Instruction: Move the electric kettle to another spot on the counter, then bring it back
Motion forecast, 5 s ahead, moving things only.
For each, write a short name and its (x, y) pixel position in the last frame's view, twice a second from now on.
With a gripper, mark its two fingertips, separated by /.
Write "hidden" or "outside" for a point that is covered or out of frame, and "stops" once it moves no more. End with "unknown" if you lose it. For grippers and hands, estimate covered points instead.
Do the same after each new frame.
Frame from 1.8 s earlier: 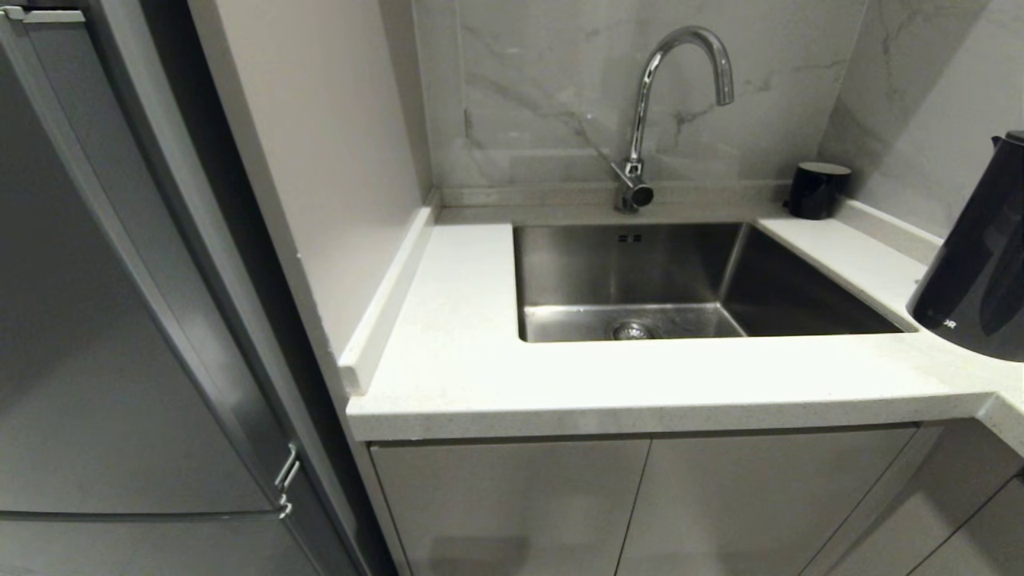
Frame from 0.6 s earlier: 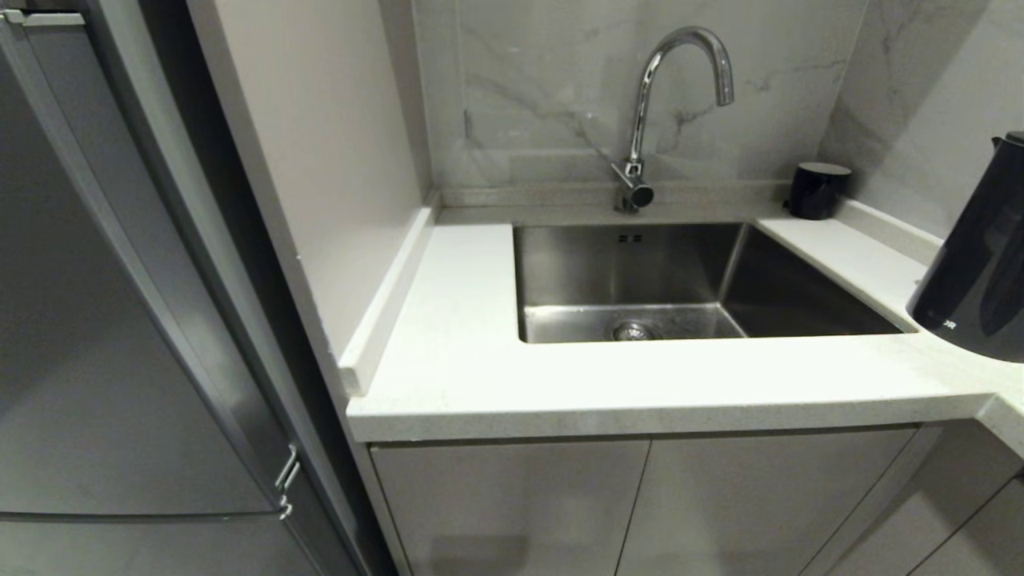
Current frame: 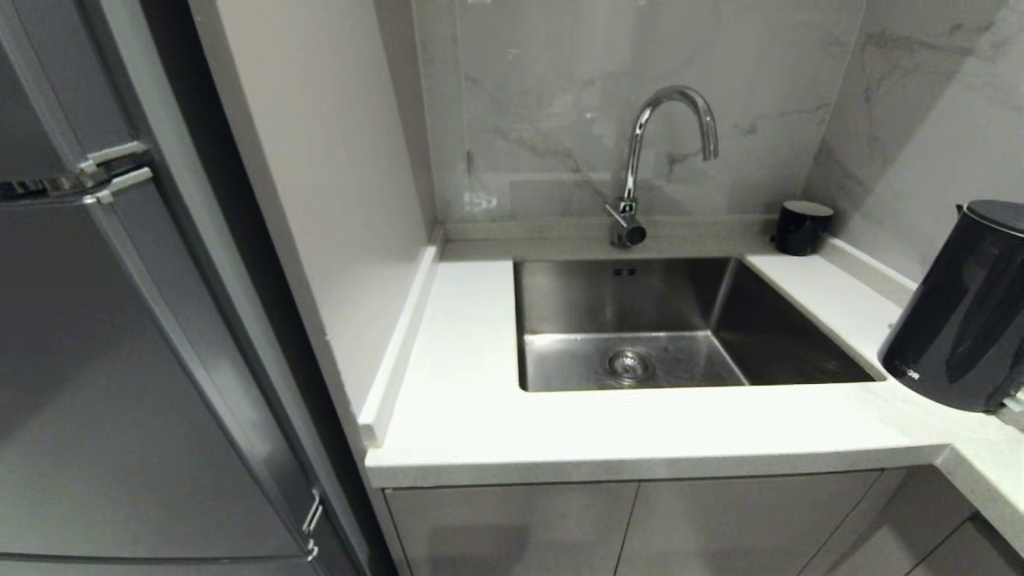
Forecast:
black electric kettle: (971, 309) (950, 354) (939, 379) (928, 398) (922, 411) (919, 416) (901, 411) (767, 376) (630, 348) (481, 347) (338, 369)

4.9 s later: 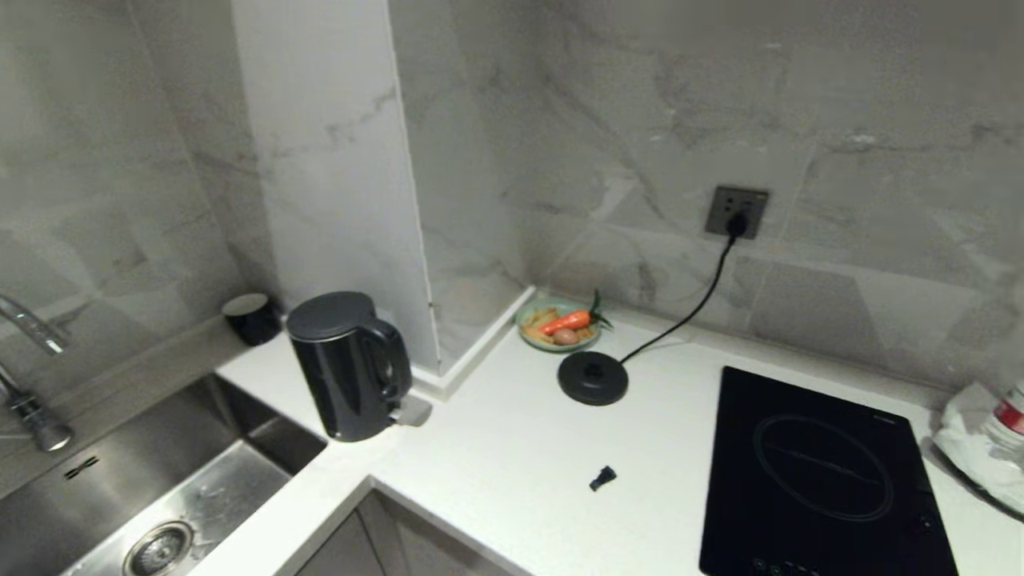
black electric kettle: (349, 366) (270, 389) (243, 397) stops
robot's left gripper: outside outside outside (11, 484)/(16, 484) (185, 377)/(189, 377) (270, 390)/(273, 390) (280, 407)/(321, 403) (287, 399)/(348, 394) (278, 387)/(344, 378) (286, 371)/(353, 364) (293, 359)/(359, 353)

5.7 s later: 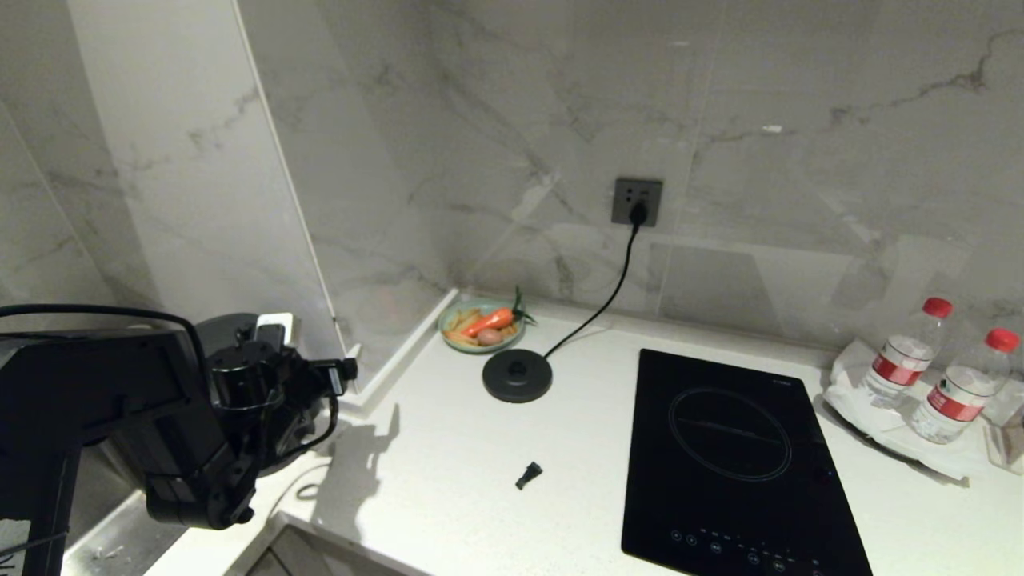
black electric kettle: (243, 397) (243, 397) (244, 396) (244, 393) (241, 388) (235, 387) (225, 390) (229, 402) (251, 424) (272, 435) (290, 425)
robot's left gripper: (295, 347)/(361, 340) (292, 348)/(358, 340) (290, 346)/(352, 338) (311, 343)/(326, 342) (304, 337)/(319, 335) (293, 308)/(309, 306) (280, 308)/(297, 306) (300, 334)/(319, 334) (322, 357)/(343, 359) (364, 365)/(384, 368) (374, 352)/(395, 354)

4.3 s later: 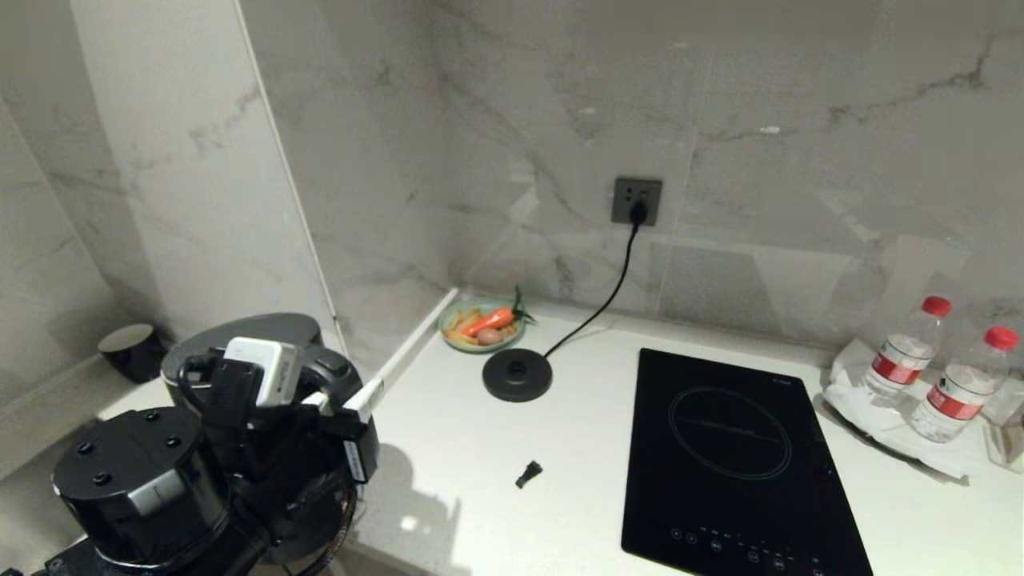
black electric kettle: (266, 438) (284, 428) (302, 418) (302, 421) (314, 401) (321, 395) (327, 385) (342, 368) (366, 349) (377, 342) (382, 348)
robot's left gripper: (352, 366)/(373, 368) (372, 355)/(393, 357) (376, 349)/(397, 351) (377, 348)/(398, 349) (385, 325)/(405, 326) (393, 319)/(413, 320) (395, 319)/(415, 320) (412, 285)/(432, 285) (433, 272)/(451, 272) (434, 259)/(451, 259) (440, 272)/(455, 272)

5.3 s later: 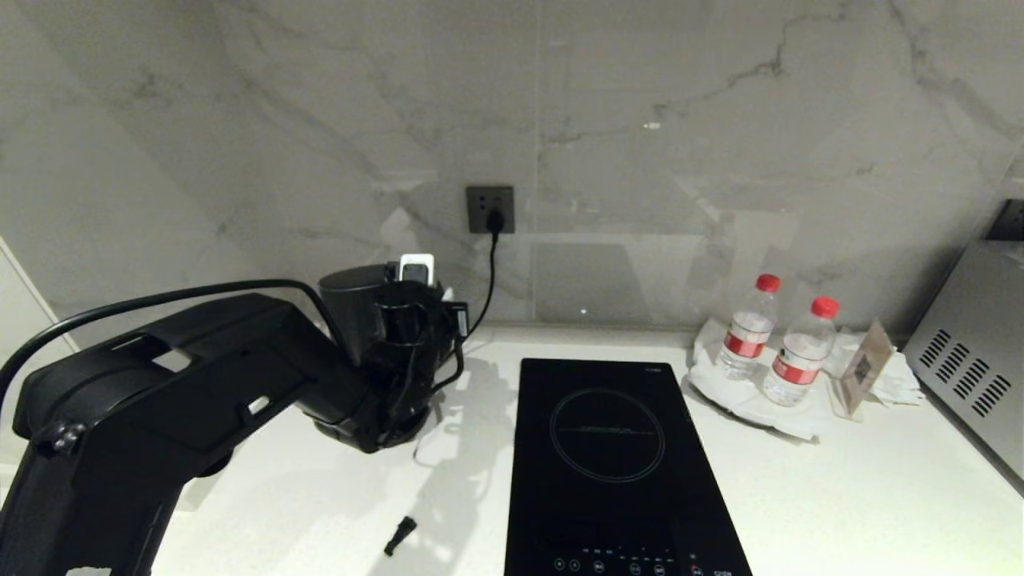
robot's left gripper: (435, 283)/(450, 282) (434, 295)/(448, 295) (428, 310)/(442, 310) (422, 319)/(436, 319) (429, 329)/(443, 329) (431, 330)/(445, 330) (421, 330)/(454, 330) (408, 341)/(460, 342) (390, 359)/(453, 362) (367, 397)/(438, 408) (346, 390)/(405, 397)

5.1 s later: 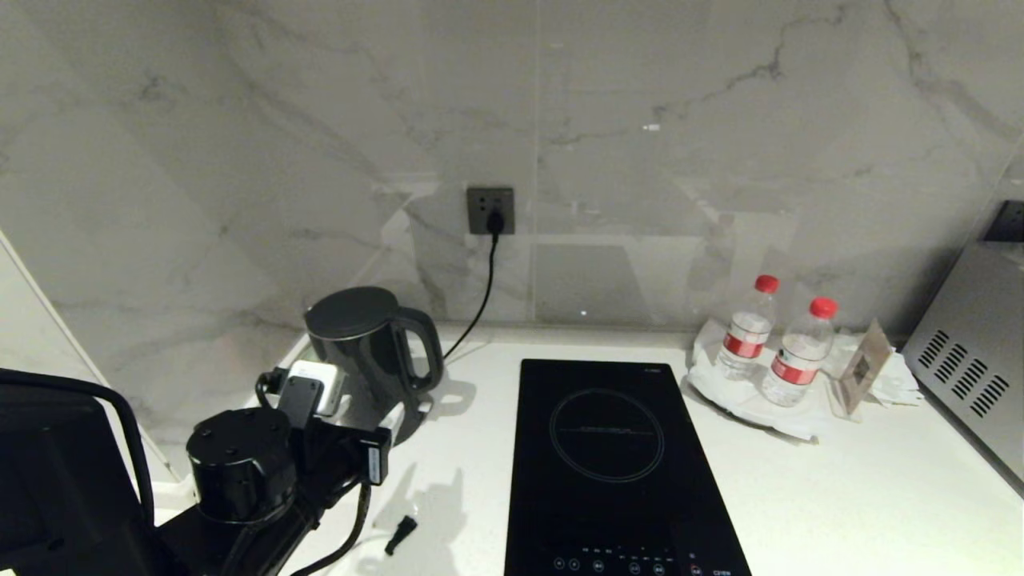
robot's left gripper: (347, 390)/(400, 396) (379, 400)/(382, 400) (358, 380)/(361, 380) (178, 329)/(182, 329) outside outside outside stops

